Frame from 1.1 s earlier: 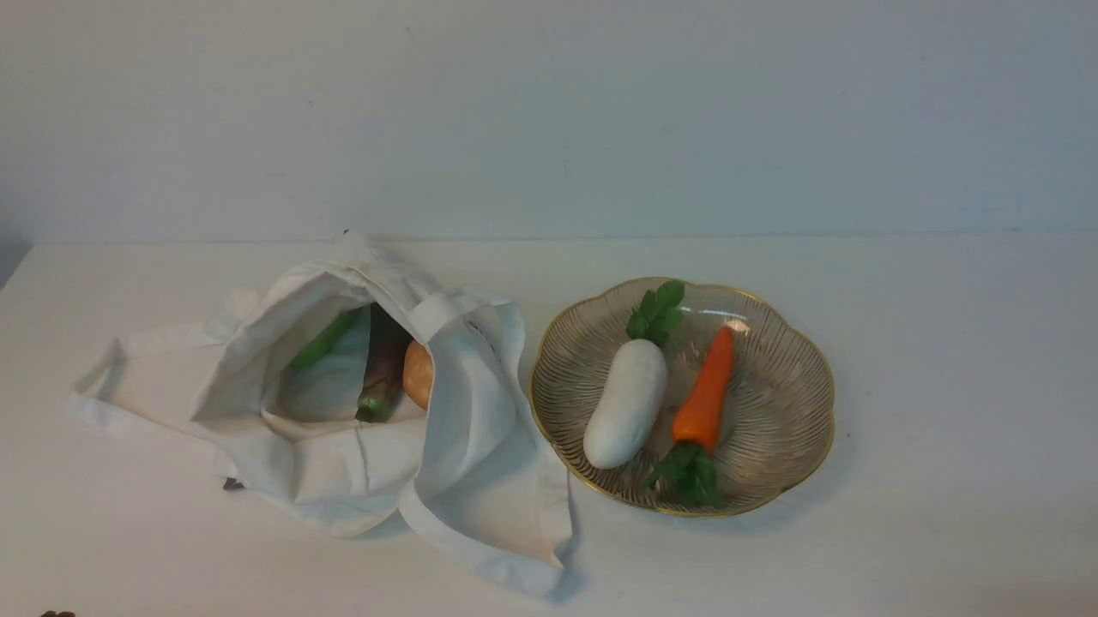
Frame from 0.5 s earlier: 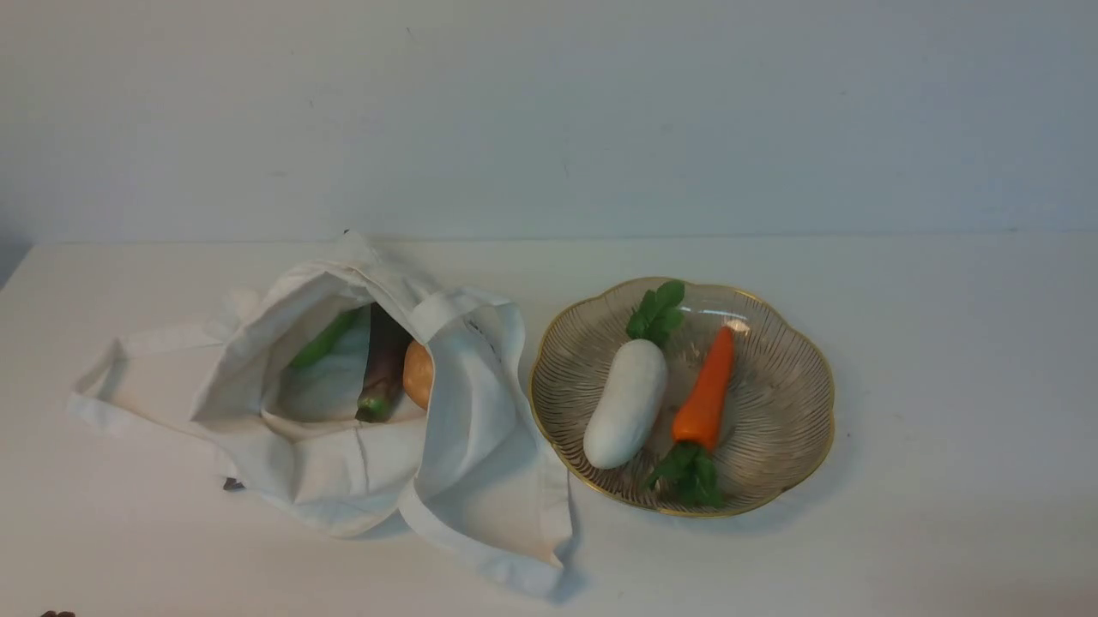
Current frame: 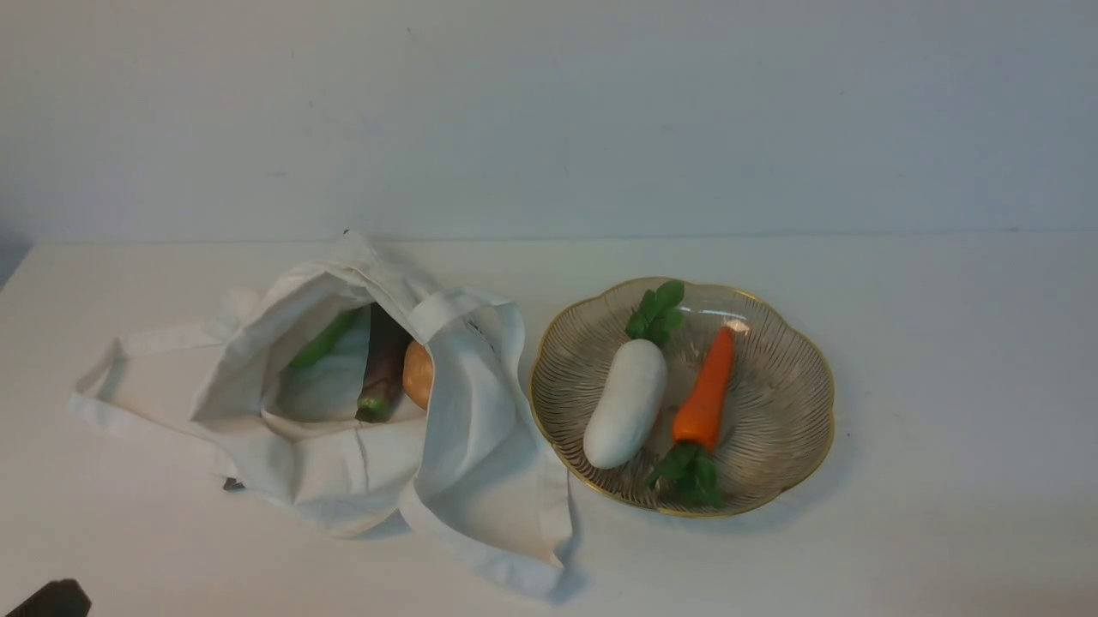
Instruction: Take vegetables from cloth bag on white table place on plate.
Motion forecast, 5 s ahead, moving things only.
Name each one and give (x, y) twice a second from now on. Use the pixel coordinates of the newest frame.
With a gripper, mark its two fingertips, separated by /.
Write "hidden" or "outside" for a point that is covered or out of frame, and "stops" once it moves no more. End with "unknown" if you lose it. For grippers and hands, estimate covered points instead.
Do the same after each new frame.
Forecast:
brown potato: (436, 374) (436, 374) (436, 374) (436, 374) (436, 374) (438, 375) (443, 369) (444, 357) (446, 346) (363, 358) (479, 357)
white cloth bag: (364, 394) (364, 394) (364, 394) (364, 394) (365, 395) (370, 395) (377, 392) (381, 391) (412, 394) (382, 415) (369, 423)
purple eggplant: (384, 357) (384, 357) (384, 357) (384, 357) (384, 357) (386, 355) (391, 351) hidden (431, 365) (404, 388) (392, 398)
green pepper: (326, 339) (326, 339) (326, 339) hidden hidden hidden hidden hidden hidden (376, 355) (371, 356)
robot's left gripper: (79, 606)/(79, 606) outside outside (268, 435)/(268, 435) (377, 360)/(381, 362) (382, 357)/(443, 366) (410, 358)/(472, 375) (419, 371)/(469, 387) (441, 366)/(491, 381) (293, 430)/(350, 439) (305, 436)/(371, 460)

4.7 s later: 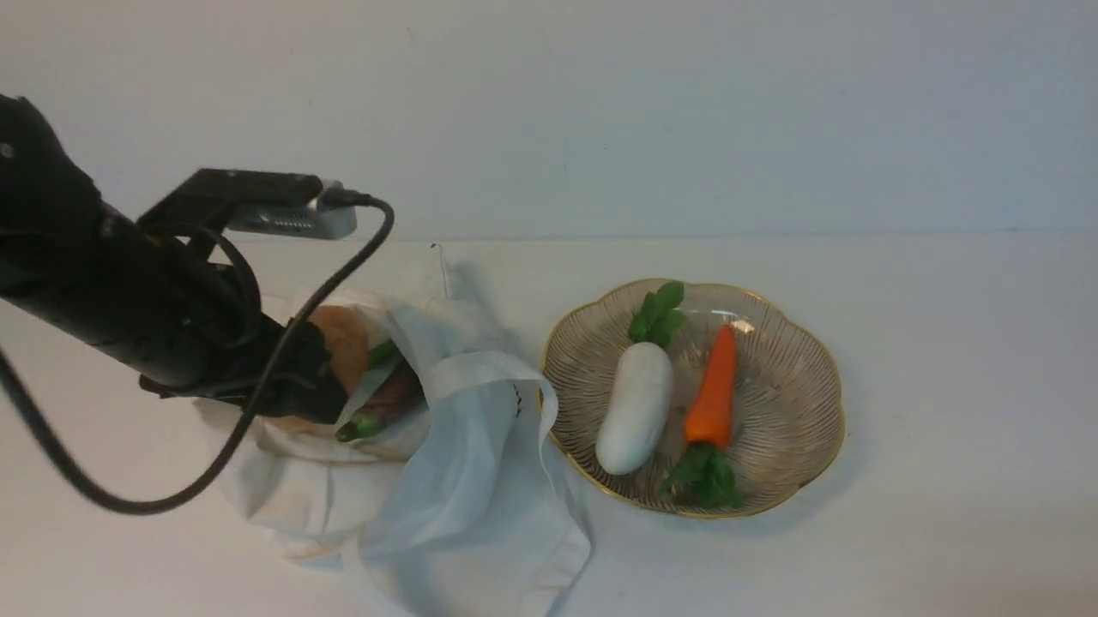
brown potato: (329, 363) (579, 354) (702, 384) (739, 409) (761, 425) stops
robot's left gripper: (272, 396)/(335, 408) (486, 418)/(554, 451) (670, 396)/(729, 419) (703, 387)/(780, 411) (624, 260)/(632, 263) (403, 103)/(403, 103) (193, 384)/(193, 384) (11, 464)/(11, 464) (60, 592)/(60, 592) outside outside

